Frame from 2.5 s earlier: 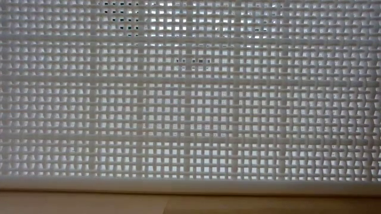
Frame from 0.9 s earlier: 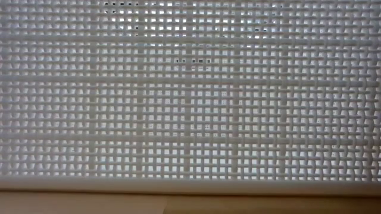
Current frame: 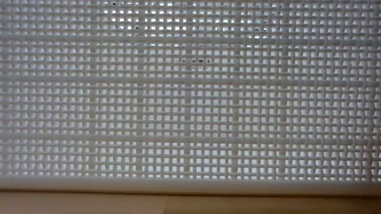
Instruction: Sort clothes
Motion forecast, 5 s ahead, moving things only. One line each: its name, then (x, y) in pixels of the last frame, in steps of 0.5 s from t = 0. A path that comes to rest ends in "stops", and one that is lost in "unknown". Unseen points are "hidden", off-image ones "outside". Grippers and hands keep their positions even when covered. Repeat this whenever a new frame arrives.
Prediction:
white woven plastic basket: (188, 89) (175, 89) (169, 89) stops
dark garment: hidden hidden hidden hidden hidden hidden (190, 25) (152, 61) (179, 100) stops

